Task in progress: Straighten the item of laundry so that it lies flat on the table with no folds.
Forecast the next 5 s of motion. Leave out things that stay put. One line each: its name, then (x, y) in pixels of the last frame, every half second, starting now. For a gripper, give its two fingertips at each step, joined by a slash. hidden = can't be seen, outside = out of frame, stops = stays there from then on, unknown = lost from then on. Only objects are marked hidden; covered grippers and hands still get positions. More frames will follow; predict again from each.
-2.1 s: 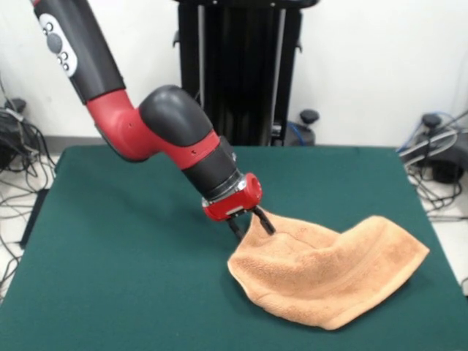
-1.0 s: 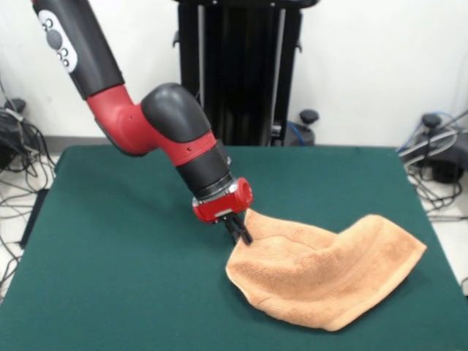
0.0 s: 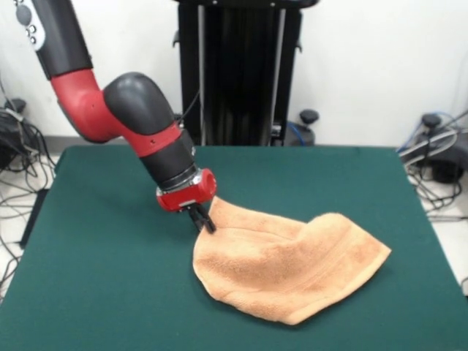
orange towel: (285, 262) (278, 259) (265, 254) (257, 245) (254, 238) (251, 236) (251, 234) (241, 225) (223, 210) (205, 195) (203, 198)
gripper: (209, 233)/(209, 233) (203, 231)/(203, 231) (192, 224)/(192, 224) (191, 212)/(191, 212) (191, 204)/(191, 204) (190, 204)/(190, 204) (190, 203)/(190, 203) (181, 195)/(181, 195) (168, 175)/(168, 175) (151, 158)/(151, 158) (151, 167)/(151, 167)

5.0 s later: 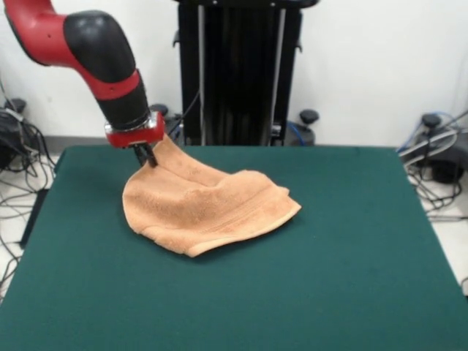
orange towel: (203, 198) (203, 194) (202, 185) (203, 185) (204, 175) (198, 160) (186, 147) (175, 145) (167, 152) (168, 162) (167, 159)
gripper: (151, 167)/(151, 167) (158, 152)/(158, 152) (160, 129)/(160, 129) (166, 130)/(166, 130) (165, 110)/(165, 110) (167, 78)/(167, 78) (176, 55)/(176, 55) (175, 47)/(175, 47) (154, 84)/(154, 84) (143, 116)/(143, 116) (148, 109)/(148, 109)

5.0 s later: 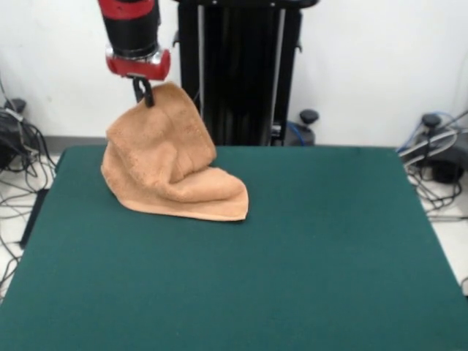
orange towel: (167, 159) (163, 152) (159, 151) (152, 167) (156, 182) (156, 226) (147, 283) (132, 289) (151, 283) (167, 252) (167, 243)
gripper: (148, 101)/(148, 101) (146, 83)/(146, 83) (129, 85)/(129, 85) (118, 95)/(118, 95) (150, 98)/(150, 98) (179, 110)/(179, 110) (76, 207)/(76, 207) (107, 213)/(107, 213) (178, 185)/(178, 185) (182, 157)/(182, 157) (175, 144)/(175, 144)

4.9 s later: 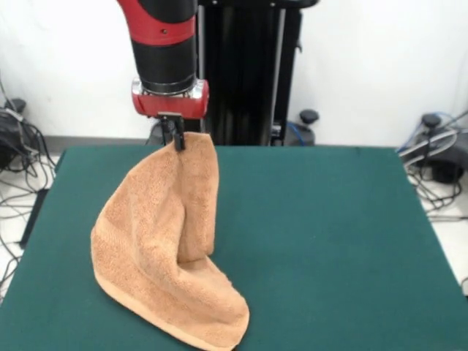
orange towel: (167, 244) (164, 236) (151, 227) (140, 216) (142, 209) (148, 196) (146, 183) (146, 184) (146, 190) (147, 192) (151, 186)
gripper: (177, 149)/(177, 149) (172, 138)/(172, 138) (138, 131)/(138, 131) (119, 120)/(119, 120) (133, 116)/(133, 116) (147, 101)/(147, 101) (132, 87)/(132, 87) (138, 93)/(138, 93) (149, 113)/(149, 113) (172, 112)/(172, 112) (176, 106)/(176, 106)

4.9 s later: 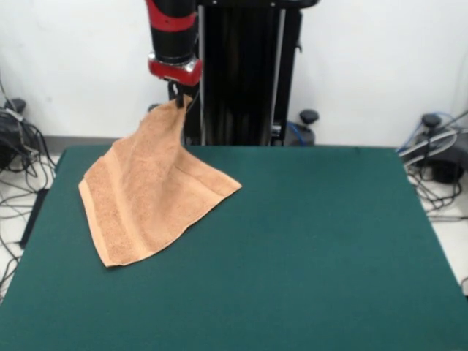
gripper: (178, 107)/(178, 107) (166, 105)/(166, 105) (167, 107)/(154, 104) (169, 108)/(151, 103) (164, 105)/(145, 99) (120, 116)/(100, 108) (70, 160)/(49, 150) (90, 193)/(70, 185) (153, 213)/(134, 213) (184, 239)/(167, 243) (181, 255)/(161, 258)

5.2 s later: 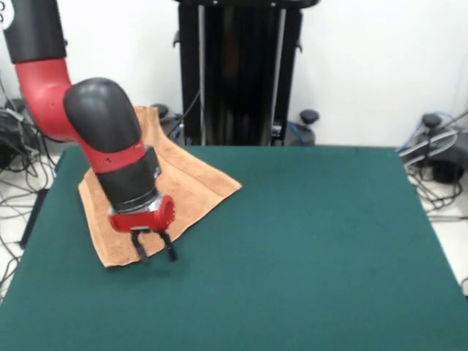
gripper: (169, 262)/(148, 264) (125, 263)/(103, 264) (116, 257)/(96, 258) (115, 255)/(96, 259) (116, 250)/(97, 258) (120, 246)/(101, 257) (123, 248)/(106, 259) (133, 250)/(116, 261) (135, 250)/(117, 262) (137, 250)/(118, 262) (139, 249)/(120, 261)

